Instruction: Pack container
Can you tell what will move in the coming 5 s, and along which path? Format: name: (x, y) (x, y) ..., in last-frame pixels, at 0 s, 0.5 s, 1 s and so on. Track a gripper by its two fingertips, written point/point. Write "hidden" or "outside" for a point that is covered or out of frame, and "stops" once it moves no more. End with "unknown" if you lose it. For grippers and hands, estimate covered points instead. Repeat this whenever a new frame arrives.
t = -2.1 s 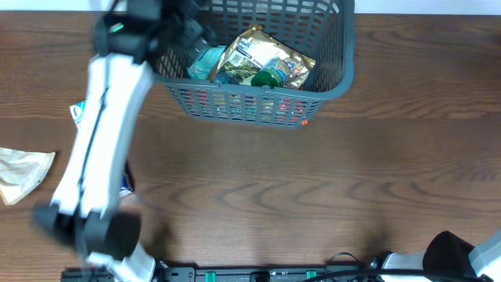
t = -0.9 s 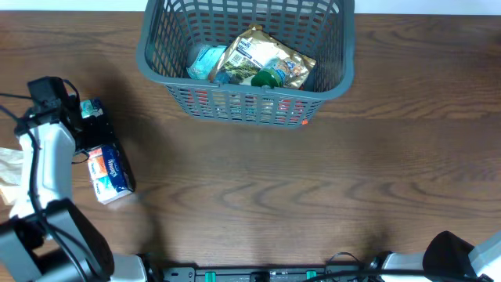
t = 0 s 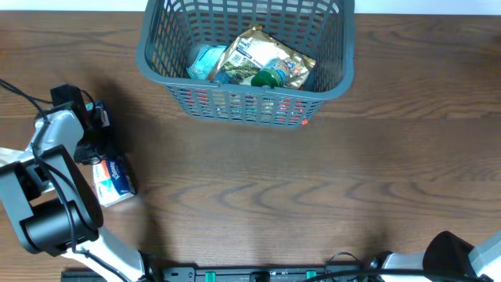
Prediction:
multicolored tissue multipack: (105, 153) (105, 103) (117, 50) hidden (239, 37) (237, 55) (237, 59) stops
robot's left gripper: (104, 156)/(117, 152) (75, 84)/(84, 81) outside (227, 16)/(232, 23) (229, 40)/(233, 47) (220, 33)/(239, 67) outside outside outside outside outside

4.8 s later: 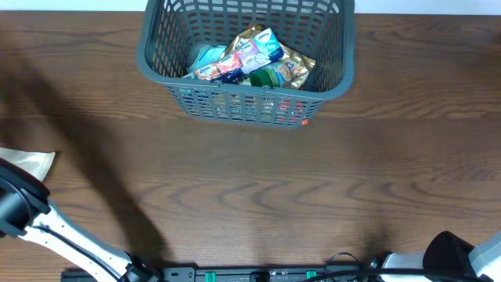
cream white pouch: (17, 172) (17, 172) (13, 168) (14, 170) (25, 125) (97, 49) (258, 2) (245, 23) (239, 28) stops
robot's left gripper: outside outside/(6, 154) outside/(5, 167) (7, 186)/(10, 178) (7, 124)/(13, 116) (100, 4)/(113, 9) outside (239, 17)/(240, 27) (230, 1)/(243, 40) outside/(161, 2) (59, 49)/(111, 47)
robot's right gripper: outside outside outside outside outside outside outside outside outside (427, 6)/(478, 15) (384, 46)/(430, 53)

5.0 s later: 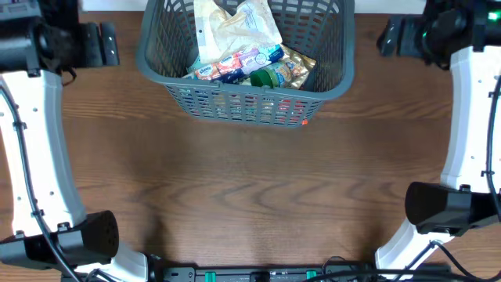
robot's left gripper: (59, 49)/(111, 47) (72, 102)/(124, 100) (88, 157)/(138, 154) (91, 164)/(141, 162) (91, 164)/(141, 162) (91, 164)/(141, 162) (91, 164)/(141, 162) (91, 164)/(141, 162) (91, 164)/(141, 162) (91, 164)/(141, 162) (118, 172)/(167, 181)
robot's right gripper: (384, 46)/(430, 53) (378, 68)/(427, 75) (356, 129)/(401, 134) (355, 161)/(398, 167) (355, 162)/(398, 168) (360, 171)/(405, 175) (356, 152)/(397, 152) (346, 160)/(388, 157) stops

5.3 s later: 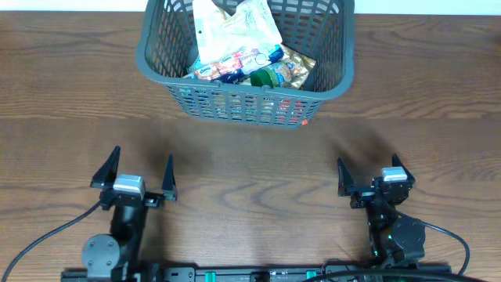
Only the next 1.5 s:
robot's left gripper: (121, 147)/(169, 154) (125, 158)/(168, 158) stops

